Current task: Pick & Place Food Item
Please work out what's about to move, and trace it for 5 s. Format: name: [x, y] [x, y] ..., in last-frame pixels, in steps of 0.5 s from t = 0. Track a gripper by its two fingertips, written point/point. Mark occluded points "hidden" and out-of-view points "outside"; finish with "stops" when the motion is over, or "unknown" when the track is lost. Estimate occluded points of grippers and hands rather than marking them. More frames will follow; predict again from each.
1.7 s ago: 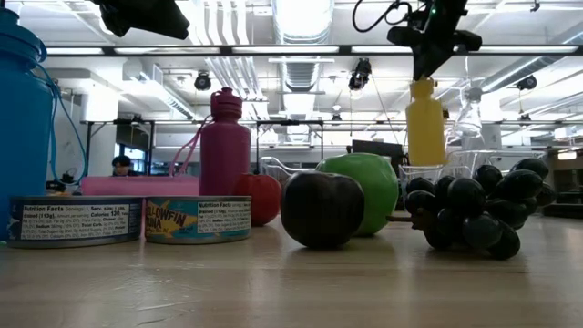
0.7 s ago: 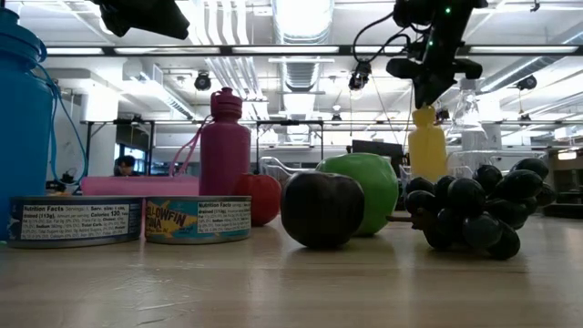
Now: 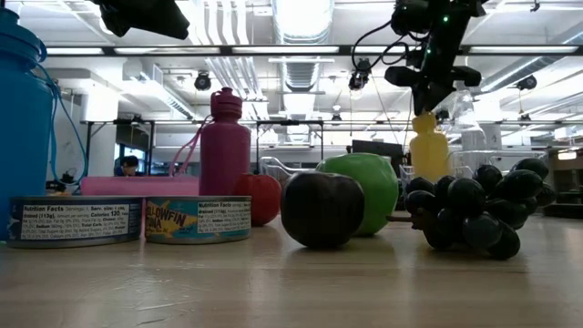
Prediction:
yellow bottle: [429, 158] [440, 161] [452, 162] [468, 161] stops
clear plastic bottle: [468, 147] [461, 150] [453, 162] [447, 168] stops
robot's right gripper: [417, 116]/[422, 115] [414, 116]/[425, 115] [411, 105]/[424, 106] [438, 101]/[450, 100] [457, 110]/[469, 110] [453, 118]/[465, 117] [435, 109]/[445, 108] [434, 130]/[448, 127] [421, 143]/[434, 142] stops

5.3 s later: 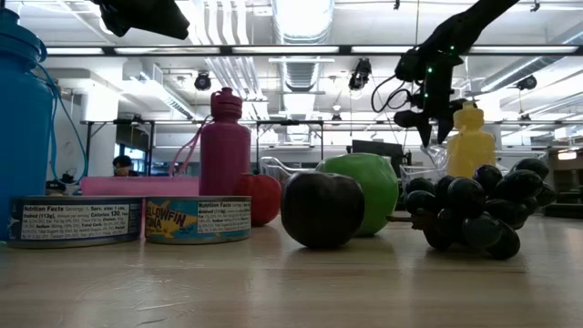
clear plastic bottle: [446, 169] [448, 169] [448, 169] [448, 169] [448, 169] [448, 169] [448, 169] [448, 169] [448, 164] [447, 155] [442, 150]
robot's right gripper: [425, 147]/[437, 144] [428, 152]/[440, 150] [428, 154]/[440, 152] [428, 155]/[441, 152] [426, 155]/[442, 152] [424, 156]/[440, 153] [427, 157]/[438, 155] [427, 157]/[438, 154] [430, 139]/[441, 138] [428, 119]/[439, 119] [422, 109]/[433, 110]

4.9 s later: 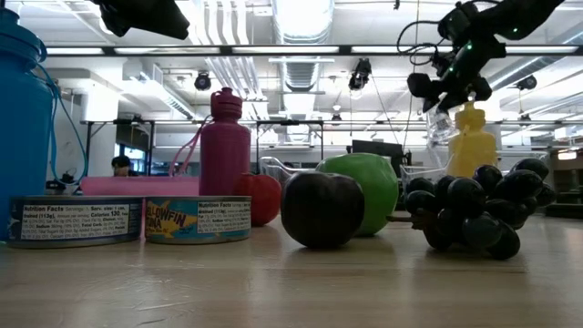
clear plastic bottle: [443, 151] [438, 147] [440, 140] [443, 130] [442, 131] [444, 147] [444, 149] [443, 153] [440, 166] [441, 171] [441, 171]
robot's right gripper: [424, 112]/[435, 112] [419, 100]/[430, 102] [424, 93]/[434, 96] [428, 81]/[438, 83] [427, 83]/[438, 85] [429, 103]/[441, 103] [430, 106]/[443, 106] [428, 107]/[444, 106] [427, 109]/[445, 108] [427, 109]/[445, 108] [429, 105]/[446, 105]

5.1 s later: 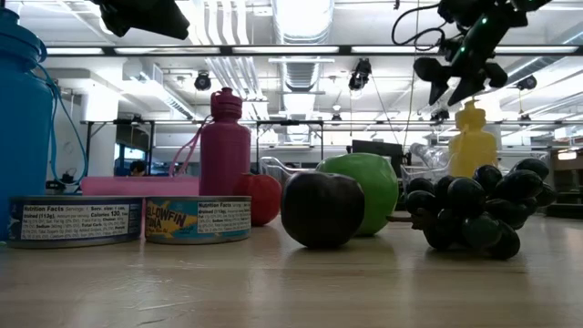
clear plastic bottle: [441, 171] [441, 171] [441, 171] [441, 171] [441, 172] [442, 173] [442, 173] [442, 173] [442, 163] [443, 153] [441, 146]
robot's right gripper: [429, 104]/[446, 105] [429, 99]/[446, 100] [425, 111]/[440, 112] [423, 129]/[438, 129] [419, 137]/[440, 134] [415, 162]/[438, 156] [415, 157]/[435, 154] [420, 158]/[432, 156] [417, 137]/[430, 135] [422, 121]/[435, 121] [425, 108]/[438, 110]

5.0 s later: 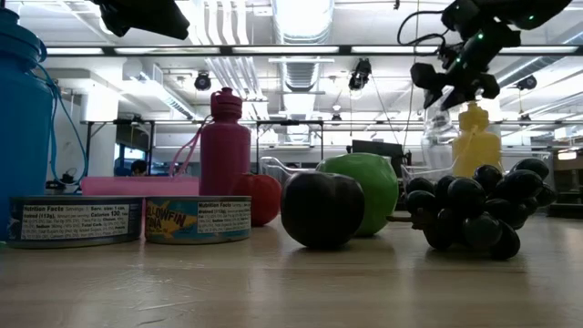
clear plastic bottle: [441, 146] [454, 133] [475, 127] [491, 129] [496, 130] [498, 132] [498, 136] stops
robot's right gripper: [425, 108]/[438, 110] [436, 91]/[451, 91] [456, 82]/[474, 81] [470, 89]/[489, 87] [476, 94]/[495, 93] [477, 95]/[497, 93] [473, 99]/[504, 96] [470, 96]/[509, 93] [472, 89]/[511, 89] [473, 76]/[510, 79] [468, 42]/[501, 44]

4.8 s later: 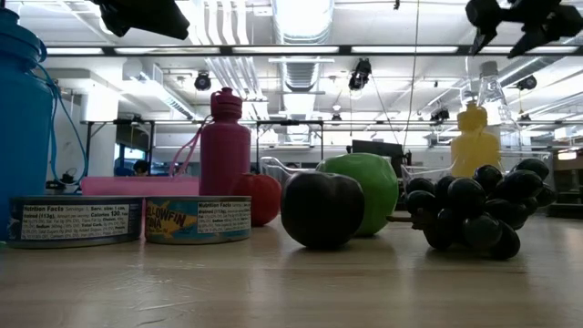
robot's left gripper: [188, 35]/[189, 26] [188, 35]/[189, 26] [188, 35]/[189, 26] [188, 35]/[189, 26] [188, 35]/[188, 26] [189, 29]/[189, 15] outside [205, 28]/[209, 19] [223, 67]/[229, 61] [232, 90]/[238, 84] [234, 79]/[240, 74]
robot's right gripper: [471, 56]/[507, 58] [465, 19]/[495, 20] outside/[457, 3] outside outside stops

